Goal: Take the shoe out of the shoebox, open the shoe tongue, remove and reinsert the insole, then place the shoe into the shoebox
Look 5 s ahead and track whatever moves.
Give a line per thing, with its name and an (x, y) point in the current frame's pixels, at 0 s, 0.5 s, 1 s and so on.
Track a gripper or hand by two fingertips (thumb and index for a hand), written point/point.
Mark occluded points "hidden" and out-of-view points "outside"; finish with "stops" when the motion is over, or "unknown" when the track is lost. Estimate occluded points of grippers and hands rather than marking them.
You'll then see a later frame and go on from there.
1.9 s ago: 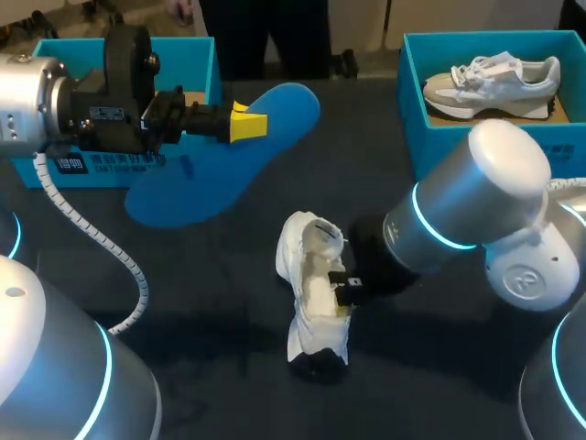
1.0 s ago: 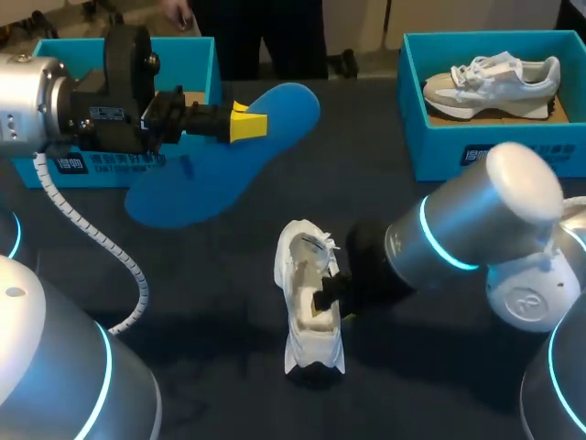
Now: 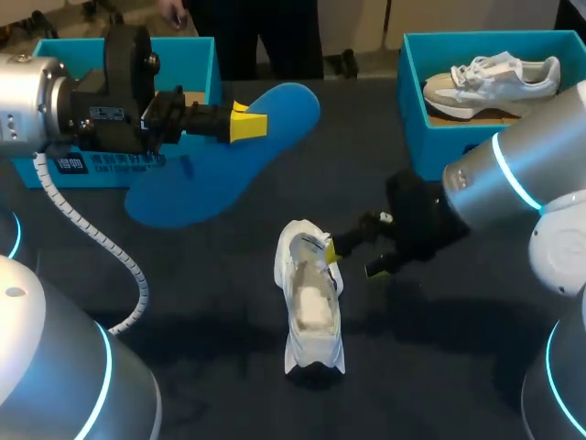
black and blue insole: (221, 159) (222, 141) (232, 127) (244, 127) (249, 126) (256, 128) (262, 131) (266, 125) (275, 138) (281, 148) (284, 161)
robot's left gripper: (265, 124)/(265, 125) (263, 104)/(263, 106) (266, 101)/(265, 103) (275, 97)/(275, 100) (278, 109)/(277, 112) (266, 125)/(266, 128) (273, 140)/(272, 143) (279, 138)/(278, 140) (292, 150)/(292, 152) (296, 161)/(296, 163) (305, 186)/(305, 187)
robot's right gripper: (327, 262)/(364, 273) (339, 239)/(371, 255) (339, 232)/(368, 250) (347, 198)/(370, 221) (350, 193)/(372, 217) (352, 179)/(370, 207) (349, 178)/(367, 205) (356, 167)/(372, 194) (363, 169)/(375, 196) (369, 169)/(380, 197) (376, 155)/(389, 183)

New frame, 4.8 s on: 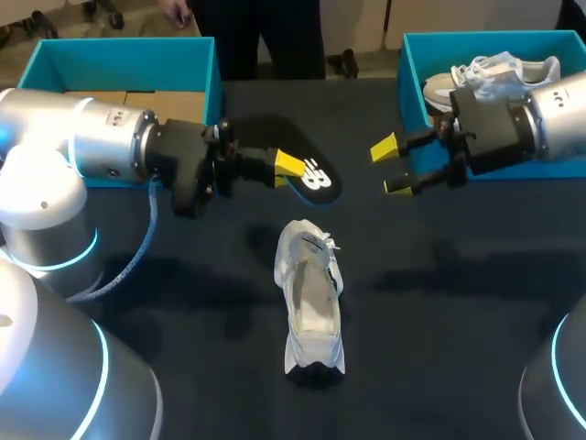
black and blue insole: (284, 158) (284, 166) (284, 174) (288, 176) (293, 178) (295, 178) (297, 177) (298, 175) (299, 173) (299, 173) (299, 178)
robot's left gripper: (302, 173)/(302, 175) (302, 200)/(301, 201) (304, 202)/(303, 203) (312, 207)/(311, 208) (315, 205)/(314, 206) (317, 205)/(317, 206) stops
robot's right gripper: (372, 159)/(385, 187) (383, 152)/(395, 179) (384, 152)/(394, 179) (366, 143)/(392, 163) (355, 146)/(388, 157) (339, 149)/(371, 156) (331, 148)/(364, 156) (321, 148)/(346, 164) (314, 154)/(336, 174) (303, 155)/(321, 176) (302, 166)/(310, 179)

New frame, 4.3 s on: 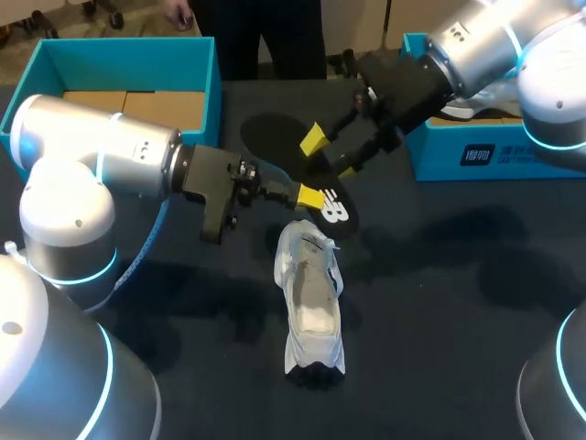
black and blue insole: (299, 171) (299, 176) (299, 181) (299, 186) (296, 178) (304, 183) (312, 191) (313, 202) (314, 209) (317, 223) (317, 224)
hand on the left: (191, 22)/(184, 30) (190, 22)/(183, 30) (190, 22)/(182, 30) (189, 22)/(181, 30) (189, 22)/(181, 30) (185, 18)/(178, 27) (181, 13)/(173, 21) (178, 7)/(169, 14) (181, 10)/(172, 18) (184, 14)/(176, 23) (187, 17)/(181, 25)
robot's left gripper: (322, 204)/(322, 205) (321, 206)/(321, 206) (320, 206)/(320, 207) (319, 209)/(318, 209) (317, 209)/(316, 211) (303, 197)/(297, 213) (272, 173)/(265, 203) (257, 161)/(245, 194) (254, 147)/(239, 186) (251, 111)/(223, 155) (262, 88)/(225, 137)
robot's right gripper: (305, 154)/(327, 176) (301, 163)/(312, 178) (301, 170)/(307, 181) (301, 175)/(303, 179) (301, 176)/(302, 177) (311, 180)/(312, 181) (320, 193)/(320, 194) (319, 205)/(320, 206) (321, 205)/(322, 206) (321, 224)/(321, 225) (322, 224)/(322, 225)

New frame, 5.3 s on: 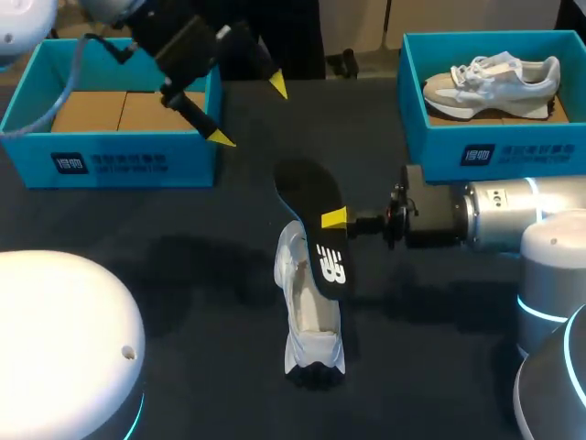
black and blue insole: (317, 224) (317, 224) (317, 224) (317, 224) (317, 224) (317, 220) (318, 211) (320, 207) stops
hand on the left: (187, 18)/(180, 27) (184, 18)/(177, 27) (183, 17)/(176, 26) (184, 18)/(178, 26) (187, 18)/(180, 27) (190, 19)/(184, 28) (191, 19)/(185, 28) (223, 7)/(212, 15) outside outside outside
robot's left gripper: (282, 99)/(236, 142) (304, 113)/(250, 144) (330, 126)/(274, 149) (343, 105)/(289, 134) (316, 118)/(271, 160) (301, 127)/(269, 178) (276, 135)/(258, 187) (275, 143)/(263, 193) (289, 160)/(282, 200) (303, 168)/(299, 200) (314, 174)/(311, 195)
robot's right gripper: (322, 224)/(322, 225) (322, 224)/(322, 225) (322, 224)/(322, 225) (322, 224)/(322, 225) (322, 224)/(322, 225) (322, 221)/(323, 222) (321, 211)/(321, 212) (324, 207)/(324, 208) stops

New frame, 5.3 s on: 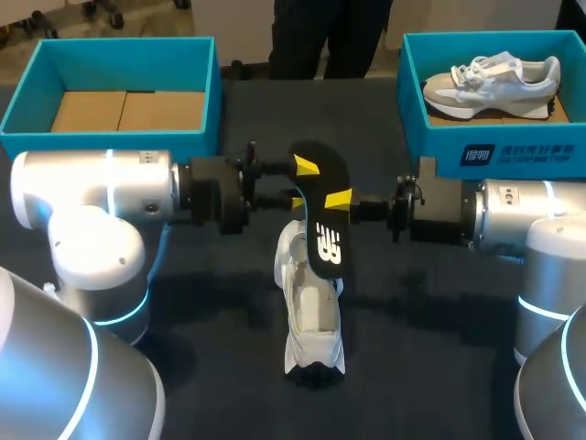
black and blue insole: (322, 207) (322, 207) (322, 206) (321, 203) (315, 206) (305, 216) (294, 227) (288, 239) (289, 247) (291, 254) (288, 266)
clear plastic bottle: hidden hidden hidden hidden hidden hidden hidden hidden (287, 30) (147, 26) (177, 40)
hand on the left: outside outside outside outside outside outside outside outside (297, 7)/(280, 20) (160, 6)/(145, 13) (183, 19)/(170, 29)
robot's left gripper: (317, 173)/(313, 193) (321, 178)/(319, 189) (325, 180)/(325, 183) (324, 180)/(323, 182) (319, 183)/(318, 185) (312, 191)/(312, 193) (296, 199)/(296, 202) (291, 214)/(290, 217) (295, 221)/(294, 224) (296, 225)/(295, 228) (293, 237)/(292, 241)
robot's right gripper: (326, 204)/(326, 206) (326, 204)/(326, 206) (326, 205)/(326, 206) (328, 198)/(329, 212) (354, 191)/(354, 218) (372, 194)/(372, 222) (375, 207)/(378, 224) (382, 222)/(386, 224) (380, 238)/(391, 220) (382, 257)/(392, 222) (390, 294)/(393, 246)

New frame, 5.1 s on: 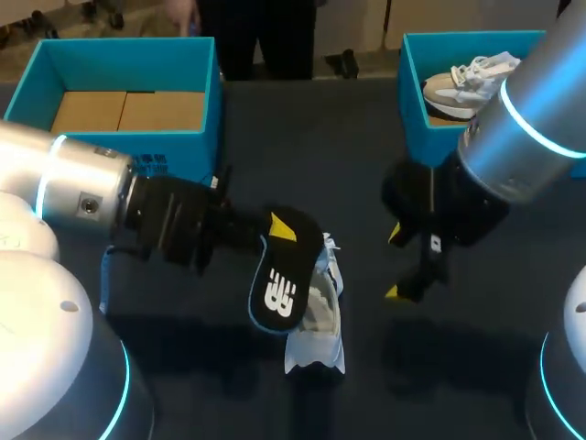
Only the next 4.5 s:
black and blue insole: (287, 269) (289, 284) (291, 299) (293, 316) (301, 322) (306, 322) (304, 319) (303, 320) (307, 323) (309, 322)
clear plastic bottle: (193, 44) (218, 44) (242, 45) (198, 30) (124, 23) (204, 37) hidden hidden hidden (267, 9)
hand on the left: (198, 23)/(185, 34) (223, 18)/(210, 27) (249, 14)/(235, 21) (224, 8)/(211, 14) (153, 10)/(136, 19) (218, 5)/(206, 10) outside outside (263, 13)/(254, 26) (260, 6)/(249, 16)
robot's left gripper: (293, 240)/(292, 244) (301, 282)/(300, 286) (299, 287)/(298, 291) (302, 312)/(301, 315) (315, 314)/(314, 318) (320, 318)/(319, 322) (318, 309)/(317, 313) (315, 316)/(314, 319) (319, 319)/(318, 323) (320, 318)/(320, 321)
robot's right gripper: (393, 297)/(395, 248) (391, 351)/(386, 295) (389, 361)/(385, 306) (382, 377)/(376, 325) (373, 376)/(367, 325) (367, 351)/(359, 302) (364, 347)/(356, 298) (361, 336)/(351, 290) stops

